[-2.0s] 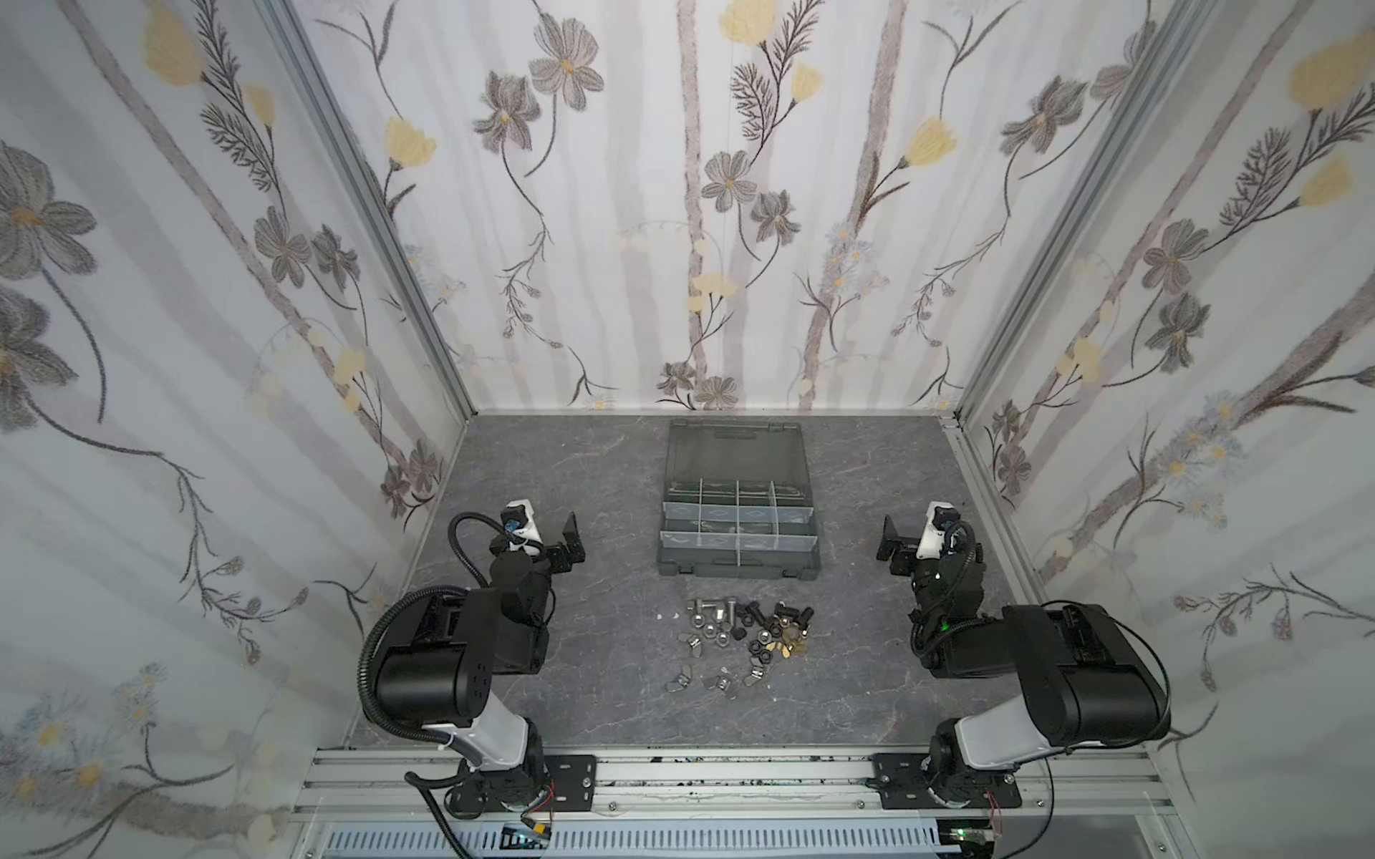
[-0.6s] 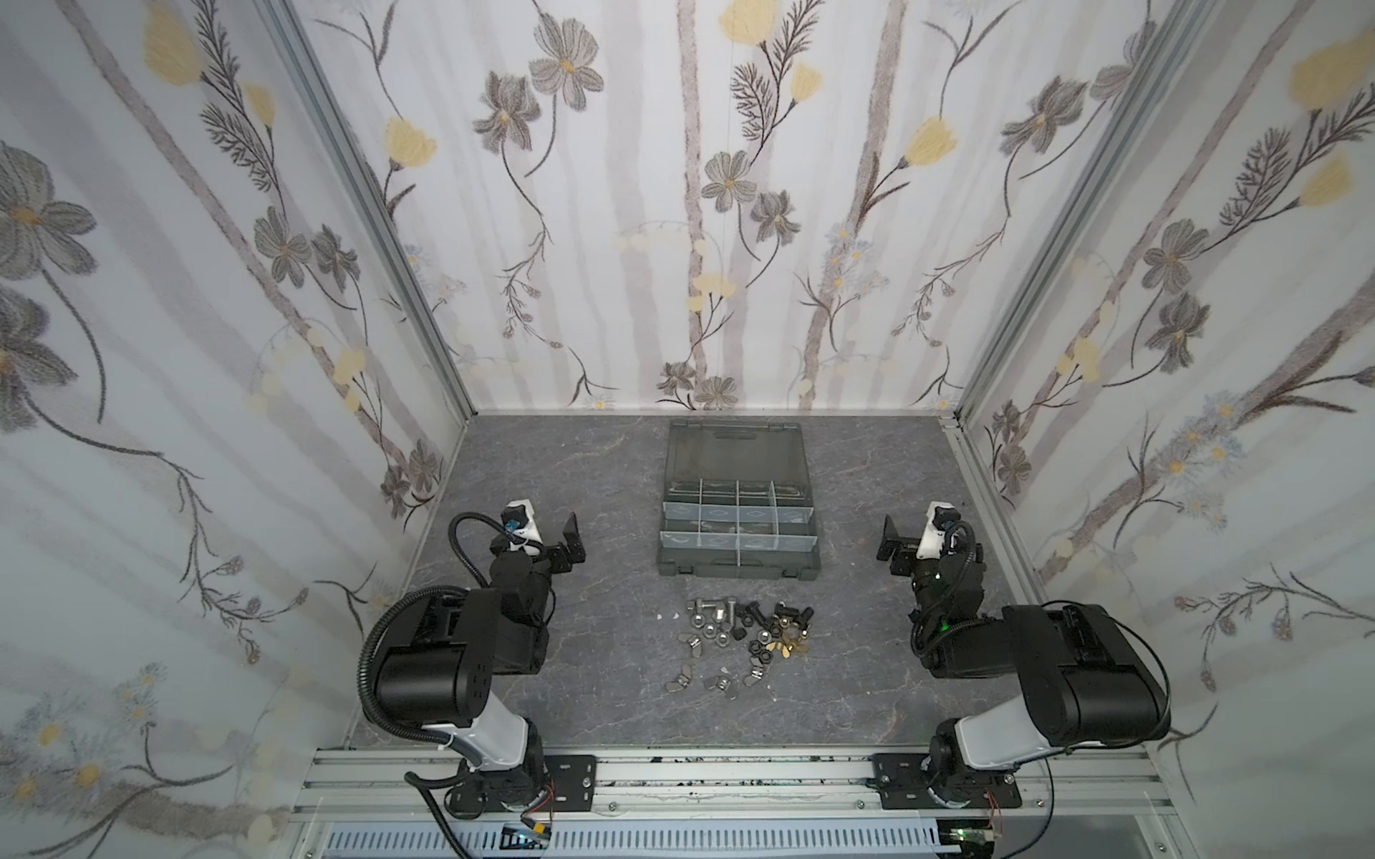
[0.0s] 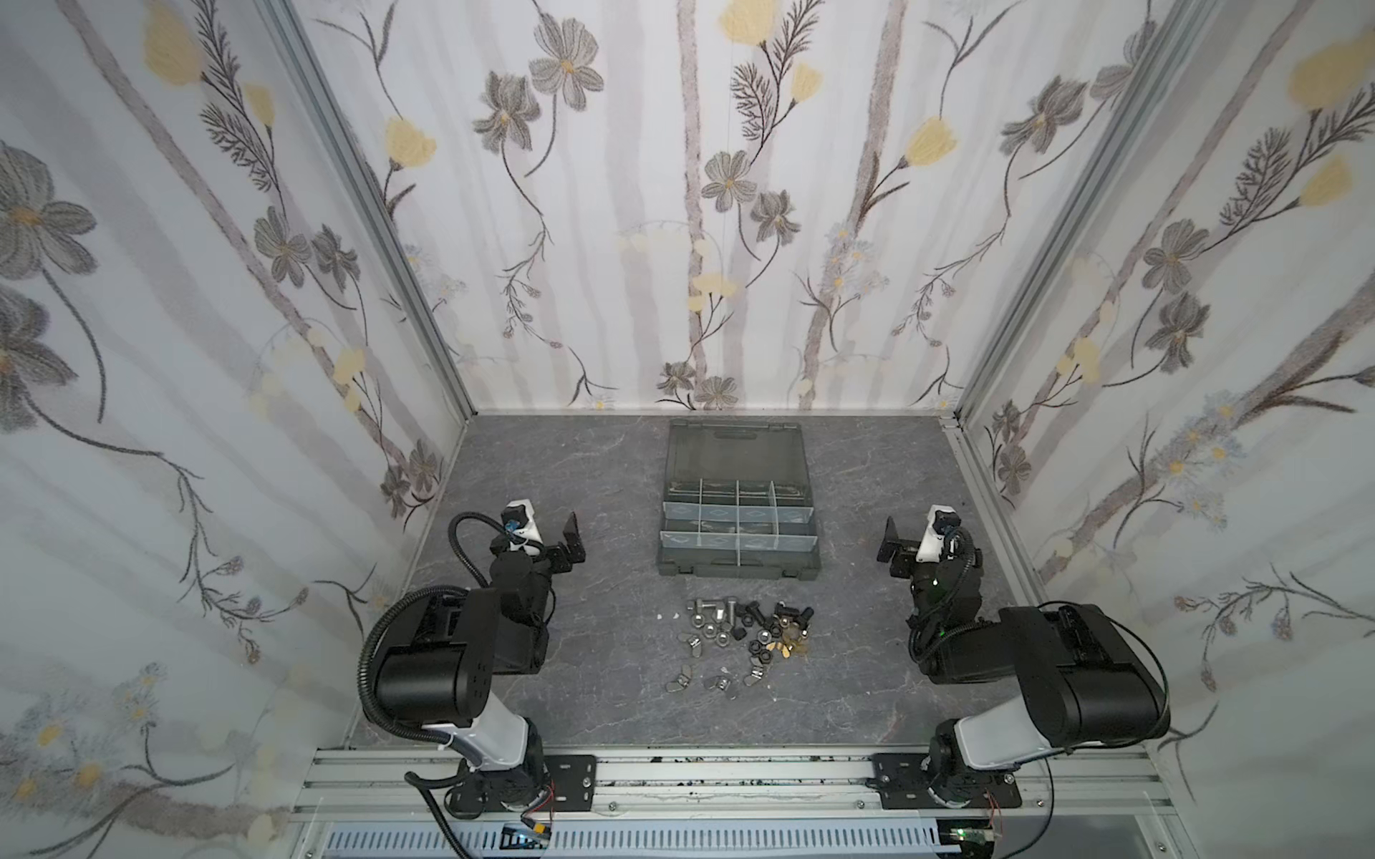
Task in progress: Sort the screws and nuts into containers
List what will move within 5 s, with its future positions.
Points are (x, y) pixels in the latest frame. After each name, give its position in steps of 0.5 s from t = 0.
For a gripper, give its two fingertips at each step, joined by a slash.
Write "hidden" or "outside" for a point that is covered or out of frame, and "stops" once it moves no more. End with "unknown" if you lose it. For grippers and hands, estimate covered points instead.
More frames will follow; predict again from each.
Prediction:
black bolt: (801, 616) (801, 616) (801, 616) (801, 616) (801, 616) (801, 616) (801, 616) (804, 618) (809, 624) (810, 602) (808, 583)
left gripper: (574, 511)/(544, 515) (574, 511)/(544, 515) (569, 483)/(537, 487) (572, 389)/(535, 393) (604, 424)/(566, 420) (614, 442)/(576, 436) (614, 453)/(576, 445) stops
right gripper: (889, 515)/(919, 520) (892, 513)/(922, 518) (900, 479)/(932, 483) (825, 474)/(859, 470) (800, 582)/(821, 560) (806, 612)/(821, 593) (804, 618)/(814, 606) (801, 623)/(810, 612) (805, 625)/(812, 617) (806, 602)/(812, 596) (803, 584)/(810, 577)

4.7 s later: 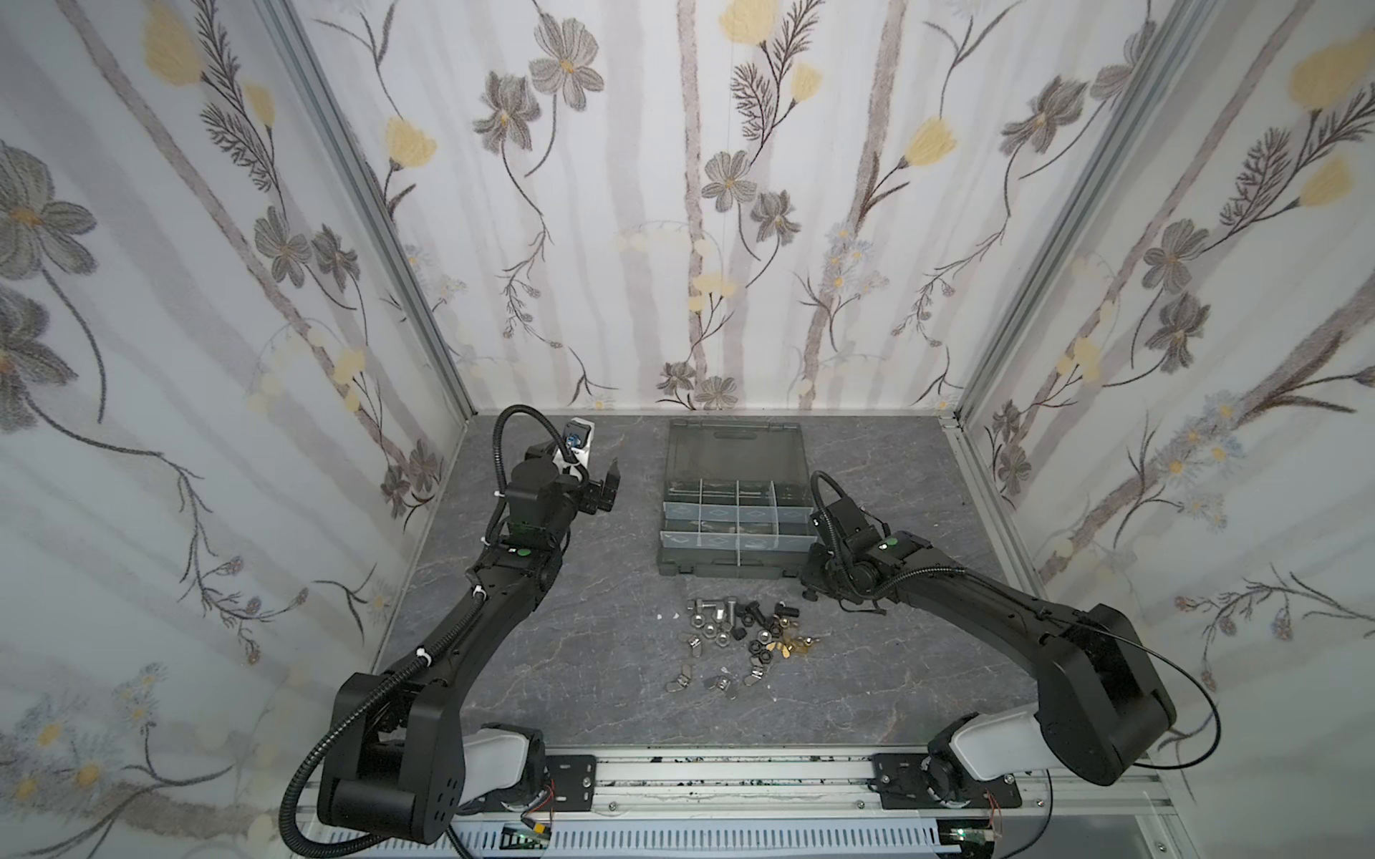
black bolt: (810, 591) (806, 578) (802, 566) (797, 556) (789, 557) (793, 558) hidden hidden hidden hidden hidden
right gripper: (806, 591)/(812, 584) (802, 579)/(809, 573) (798, 568)/(806, 561) (793, 558)/(801, 552) (784, 559)/(791, 552) (783, 564)/(793, 551) (777, 574)/(786, 557) (772, 607)/(784, 594) stops

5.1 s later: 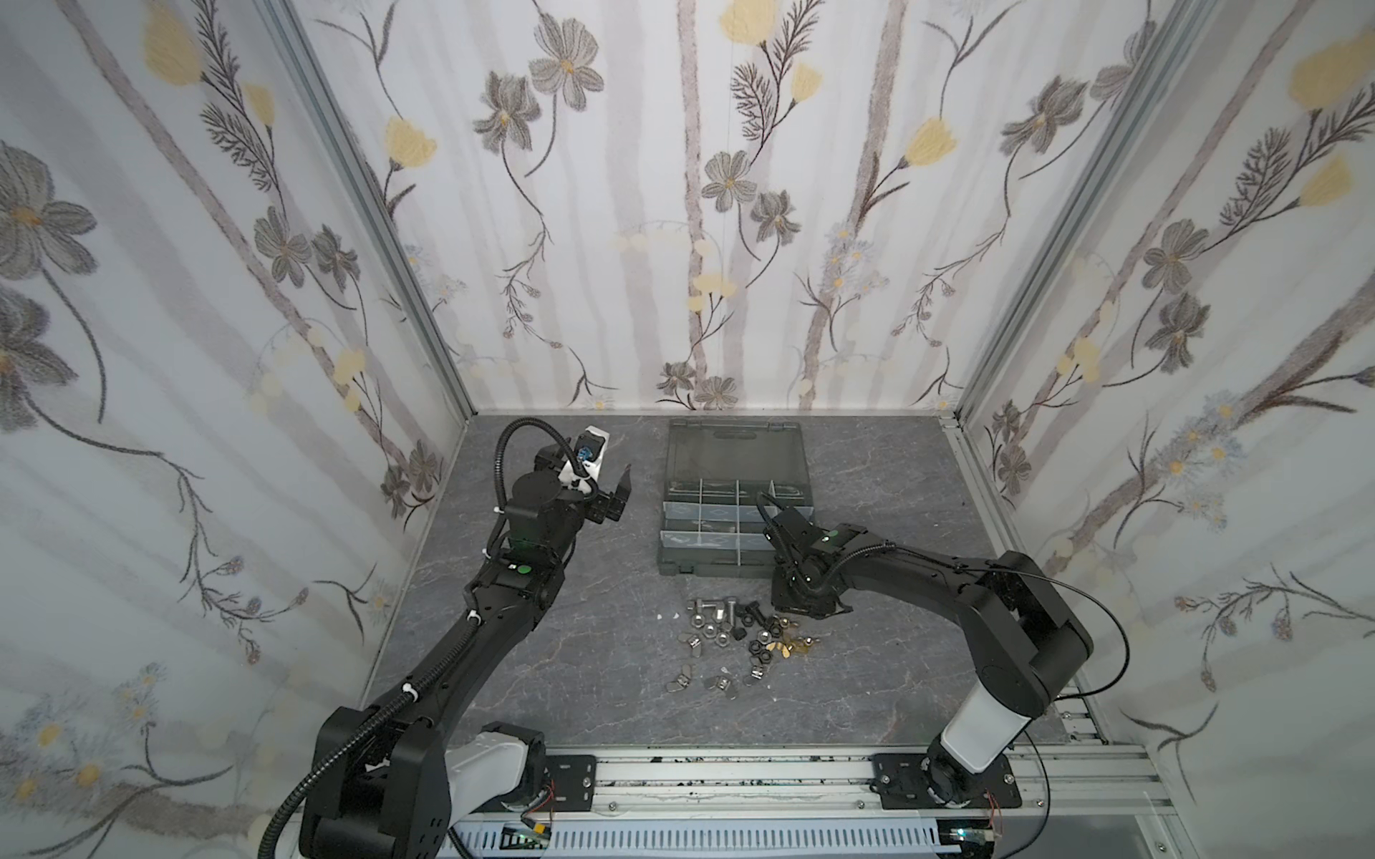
black bolt: (786, 608) (791, 565) (792, 551) (789, 557) hidden hidden hidden hidden hidden hidden hidden
left gripper: (629, 466)/(591, 455) (628, 468)/(589, 457) (627, 468)/(589, 457) (627, 469)/(589, 459) (631, 470)/(592, 460) (636, 472)/(597, 462) (636, 472)/(597, 462) (659, 498)/(620, 482) (678, 525)/(640, 505) (683, 556)/(646, 532) (679, 564)/(644, 541)
right gripper: (780, 610)/(788, 603) (785, 567)/(793, 560) (785, 554)/(794, 547) (783, 559)/(793, 550) (771, 577)/(781, 565) (752, 606)/(763, 595) (743, 621)/(756, 610) stops

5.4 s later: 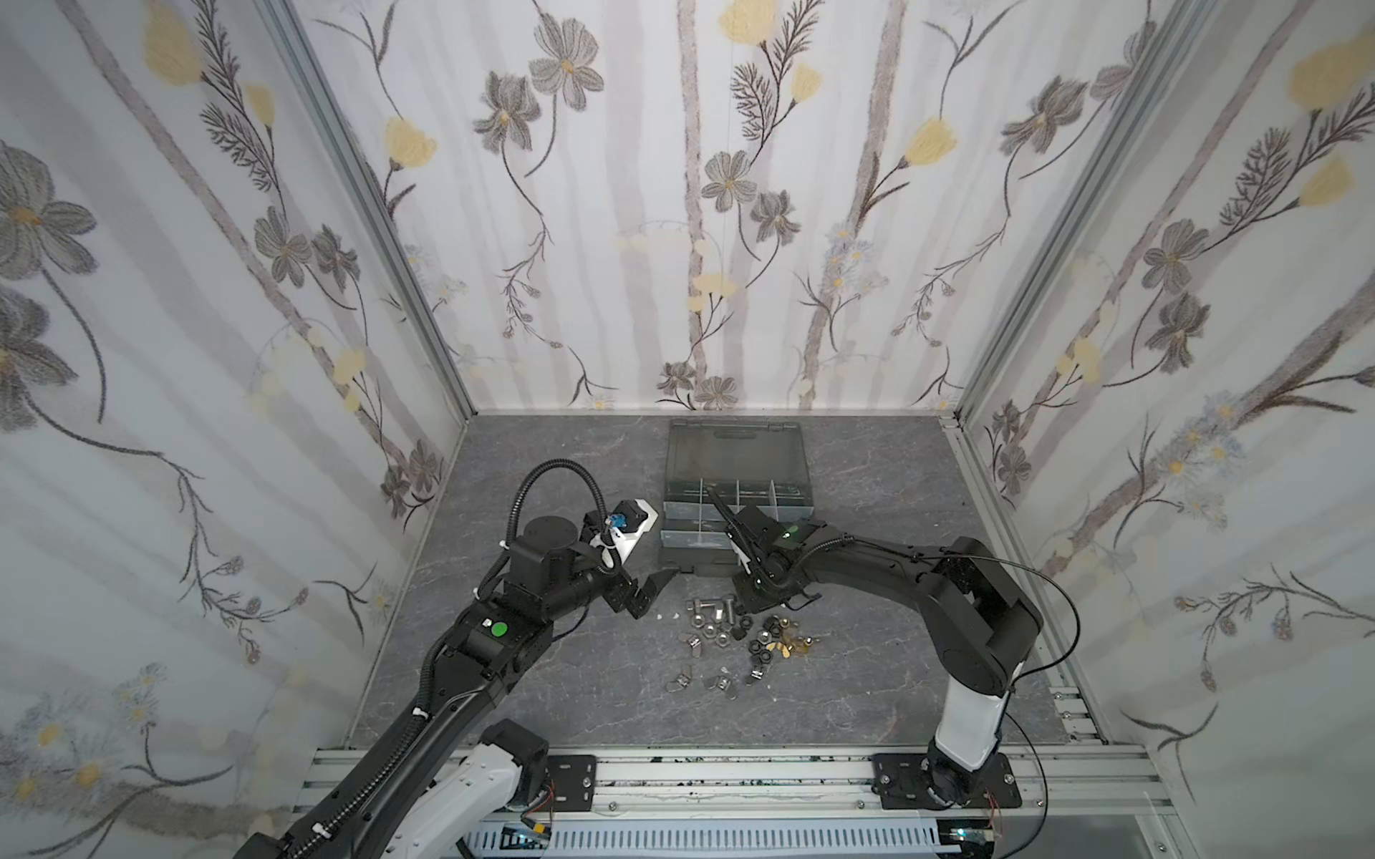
black bolt: (750, 606) (760, 588) (770, 571) (780, 554) (775, 556) (770, 556) (767, 556) (767, 556) hidden hidden hidden
right gripper: (743, 608)/(752, 601) (754, 591)/(763, 584) (765, 573)/(773, 567) (776, 556)/(784, 550) (773, 560)/(784, 551) (779, 575)/(788, 563) (785, 620)/(794, 608) (776, 633)/(786, 624) (775, 633)/(784, 625) (778, 631)/(784, 625) (780, 602)/(787, 596)

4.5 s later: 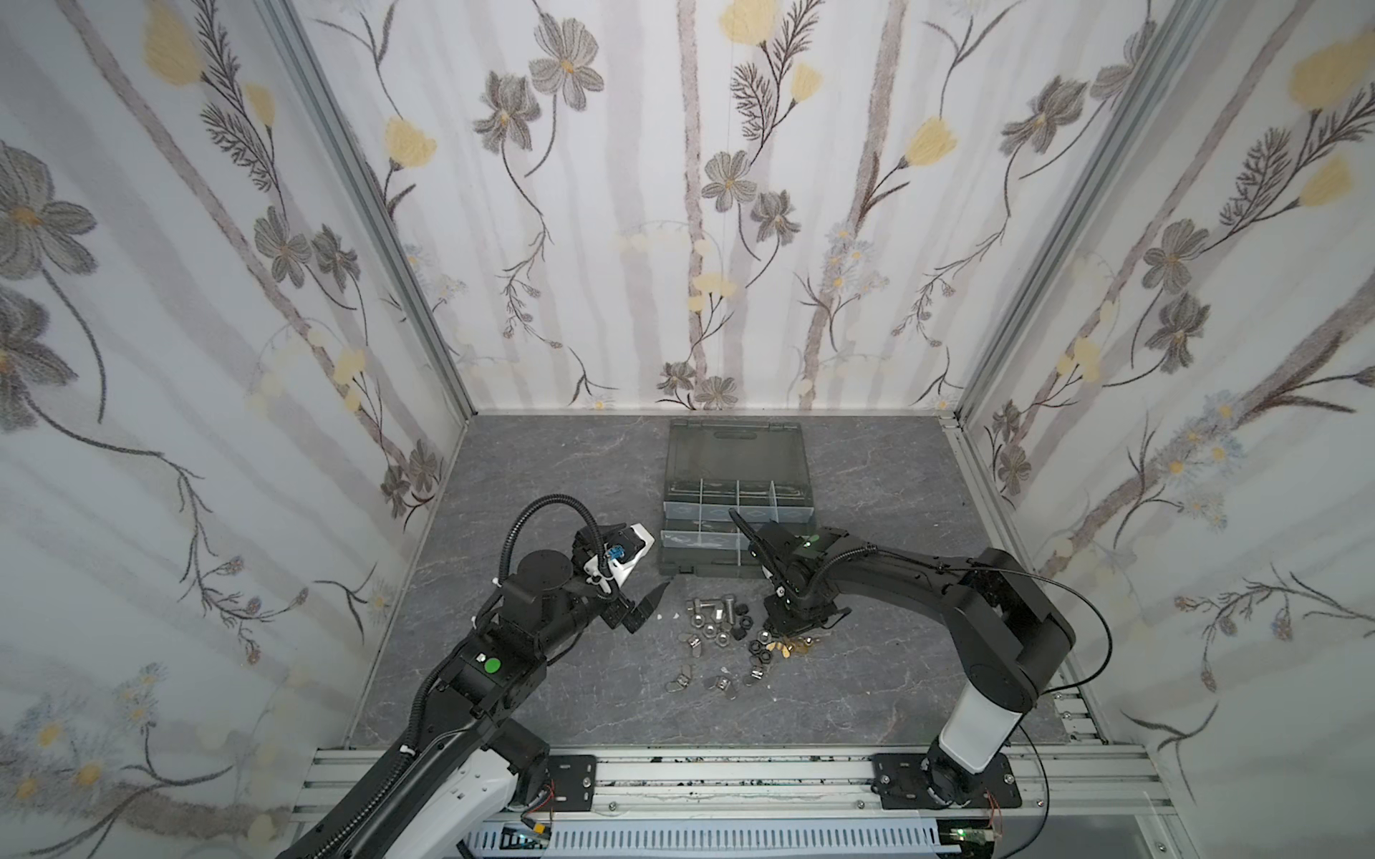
right gripper: (778, 631)/(784, 625) (780, 602)/(787, 596) (783, 572)/(789, 567) (786, 530)/(792, 525) (791, 525)/(797, 520) (792, 528)/(801, 523) (809, 549)/(817, 539) (817, 608)/(825, 596) (810, 641)/(819, 631) (804, 646)/(812, 638) (801, 648)/(810, 640)

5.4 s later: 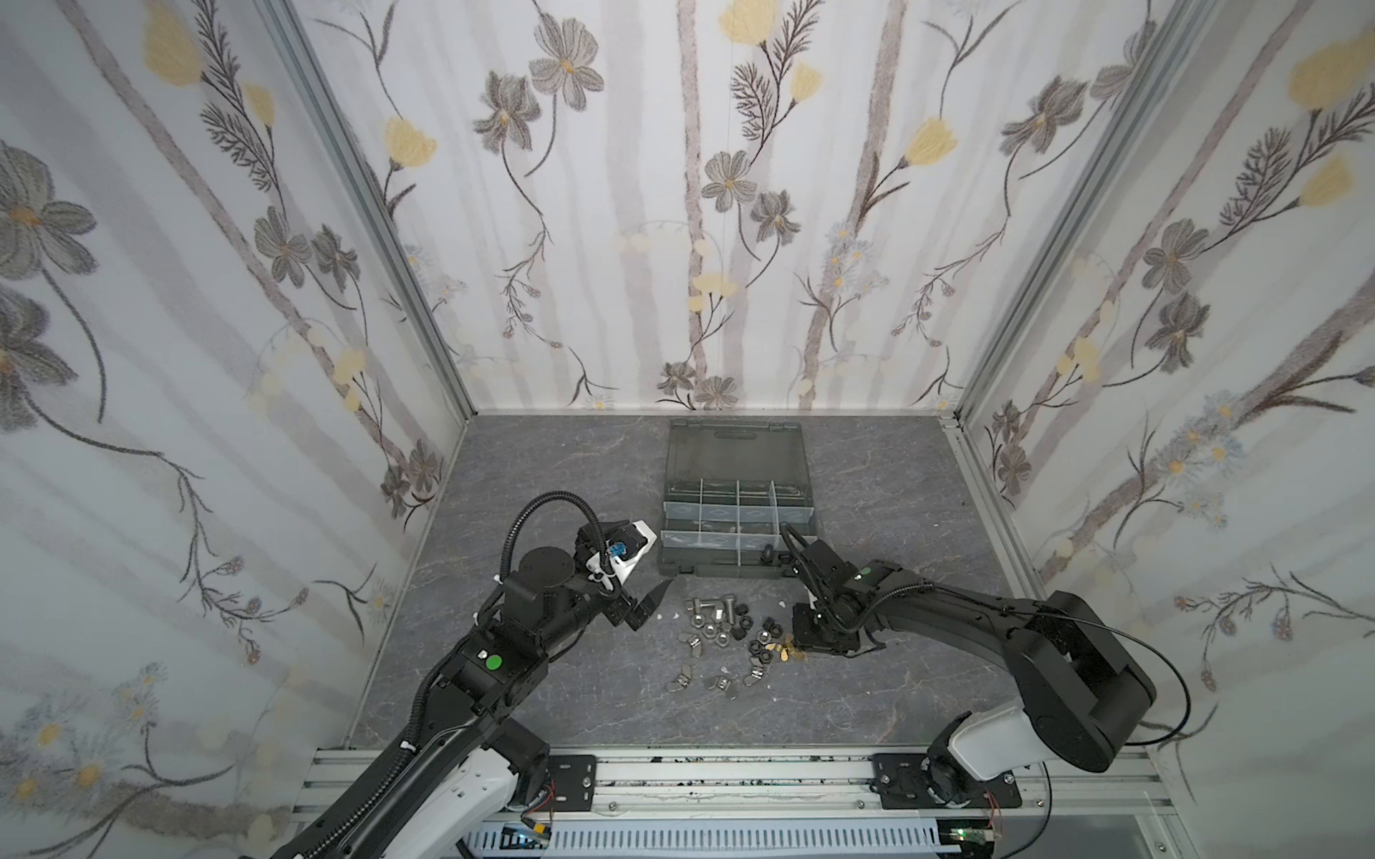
right gripper: (799, 649)/(808, 642) (801, 649)/(808, 642) (807, 607)/(814, 603) (809, 541)/(815, 537) (797, 522)/(804, 518) (795, 524)/(805, 518) (801, 561)/(809, 553) (792, 628)/(801, 619) (786, 647)/(794, 639) stops

